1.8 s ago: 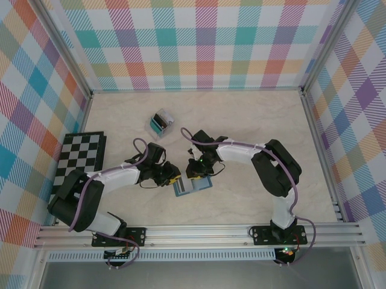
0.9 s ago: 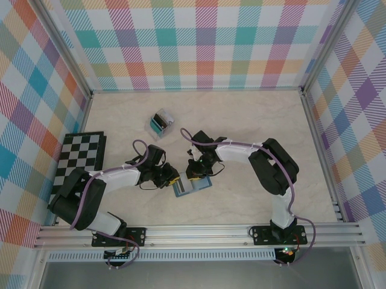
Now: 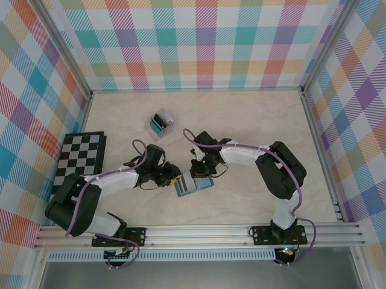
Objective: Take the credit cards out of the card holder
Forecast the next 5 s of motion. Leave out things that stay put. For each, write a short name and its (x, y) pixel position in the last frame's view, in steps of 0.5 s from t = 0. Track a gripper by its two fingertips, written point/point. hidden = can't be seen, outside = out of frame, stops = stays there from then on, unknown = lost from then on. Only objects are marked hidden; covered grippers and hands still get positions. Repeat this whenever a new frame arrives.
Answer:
white credit card: (188, 182) (188, 182) (189, 182) (189, 182) (189, 181) (198, 173) (195, 158) (193, 149) (190, 148) hidden hidden
robot's left gripper: (178, 178)/(181, 175) (179, 181)/(181, 179) (179, 181)/(181, 179) (179, 181)/(181, 179) (179, 181)/(181, 180) (176, 180)/(181, 177) (178, 165)/(188, 154) (187, 152)/(191, 144) (190, 145)/(190, 145) (173, 148)/(173, 148) (159, 137)/(159, 137)
robot's right gripper: (193, 177)/(193, 177) (193, 177)/(194, 177) (193, 176)/(196, 176) (191, 179)/(194, 179) (194, 177)/(194, 177) (202, 169)/(202, 169) (200, 155)/(200, 155) (199, 145)/(199, 145) (199, 144)/(200, 145) (207, 147)/(220, 153) (213, 157)/(228, 160)

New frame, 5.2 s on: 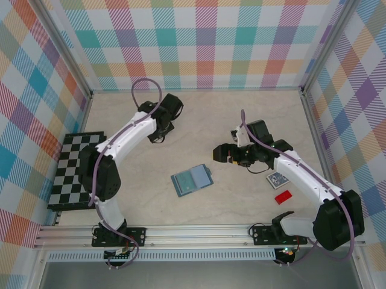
robot's left gripper: (157, 133)/(157, 133) (168, 118)/(168, 118) (165, 115)/(165, 115) (164, 114)/(164, 114) (162, 118)/(166, 115) (164, 119)/(173, 114) (150, 148)/(167, 139) (140, 171)/(159, 160) (139, 174)/(156, 162) (148, 180)/(163, 167) (167, 175)/(173, 168)
robot's right gripper: (213, 157)/(229, 160) (218, 161)/(234, 166) (221, 157)/(239, 164) (217, 156)/(235, 163) (216, 156)/(233, 163) (216, 155)/(233, 162) (194, 171)/(210, 168) (186, 184)/(197, 180) (186, 184)/(198, 179) (188, 183)/(197, 180) (189, 182)/(197, 180)

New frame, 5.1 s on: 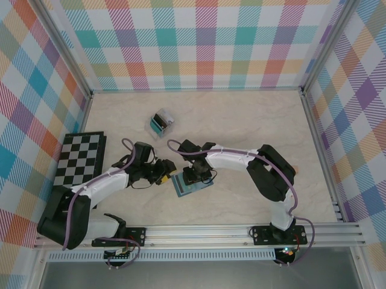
blue card holder: (192, 181) (192, 181) (192, 181) (192, 181) (192, 181) (192, 181) (192, 181) (184, 181) stops
black credit card: hidden hidden hidden hidden hidden (184, 183) (184, 183) (175, 182) stops
robot's left gripper: (170, 176)/(176, 170) (176, 178)/(181, 174) (177, 179)/(182, 175) (178, 179)/(183, 175) (179, 178)/(184, 174) (181, 177)/(186, 174) (182, 176)/(183, 176) (176, 173)/(176, 173) (180, 180)/(190, 175) (184, 176)/(196, 168) (174, 176)/(181, 171)
robot's right gripper: (189, 183)/(197, 180) (189, 183)/(197, 181) (189, 182)/(197, 181) (190, 182)/(196, 181) (190, 182)/(196, 181) (191, 181)/(196, 181) (190, 180)/(198, 180) (197, 166)/(212, 167) (201, 168)/(217, 170) (203, 165)/(217, 167) (191, 173)/(196, 172)

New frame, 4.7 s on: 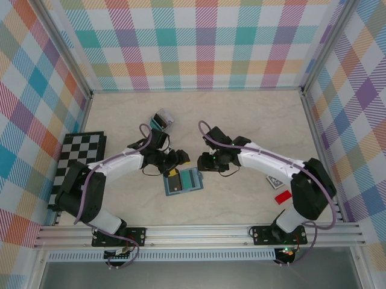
teal credit card: (188, 179) (188, 179) (188, 179) (188, 179) (188, 179) (188, 179) (178, 179) (171, 160) (170, 140) (170, 129) (166, 127)
robot's left gripper: (178, 171)/(189, 163) (177, 176)/(181, 172) (180, 178)/(184, 175) (181, 178)/(184, 175) (182, 177)/(185, 175) (184, 175)/(184, 175) (176, 175)/(176, 175) (164, 155)/(164, 155) (165, 134)/(165, 134) (163, 126)/(163, 126) (150, 143)/(158, 131)
robot's right gripper: (200, 168)/(210, 168) (191, 174)/(195, 174) (193, 178)/(197, 177) (193, 179)/(197, 178) (193, 179)/(197, 179) (193, 179)/(197, 179) (193, 178)/(197, 178) (186, 159)/(195, 162) (176, 140)/(182, 147) (174, 131)/(176, 135) (172, 131)/(172, 131)

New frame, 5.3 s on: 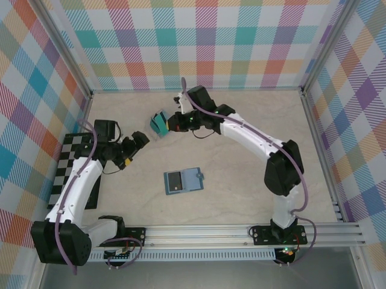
robot's left gripper: (132, 158)/(147, 143) (123, 173)/(139, 158) (125, 178)/(141, 162) (127, 180)/(143, 164) (128, 180)/(144, 165) (129, 179)/(145, 164) (134, 177)/(149, 162) (151, 178)/(162, 168) (164, 178)/(169, 174) (167, 178)/(168, 177) (168, 179)/(169, 179)
robot's right gripper: (168, 126)/(168, 126) (162, 124)/(162, 124) (160, 126)/(160, 126) (161, 126)/(161, 126) (162, 128)/(162, 127) (161, 130)/(165, 128) (171, 130)/(180, 128) (184, 166)/(193, 166) (179, 176)/(184, 176) stops

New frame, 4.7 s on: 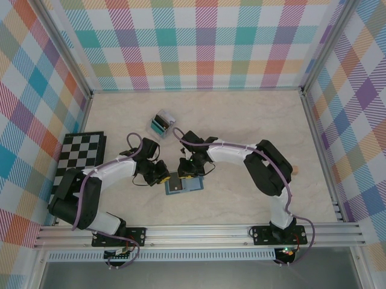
black credit card: (175, 181) (175, 181) (176, 181) (177, 181) (179, 181) (179, 181) (179, 181) (183, 179) (187, 169) (185, 156) (183, 150)
robot's left gripper: (168, 179)/(169, 178) (168, 180)/(169, 179) (168, 180)/(168, 180) (167, 181)/(168, 180) (166, 178)/(167, 177) (172, 181)/(173, 180) (173, 180)/(174, 180) (169, 180)/(174, 178) (163, 168)/(176, 160) (164, 158)/(176, 146) (175, 151)/(178, 143)
robot's right gripper: (181, 177)/(184, 177) (180, 178)/(183, 179) (179, 179)/(182, 179) (181, 178)/(182, 178) (185, 177)/(185, 177) (183, 177)/(188, 177) (183, 177)/(185, 178) (186, 173)/(186, 173) (190, 169)/(190, 169) (191, 150)/(192, 150) (189, 147)/(189, 147)

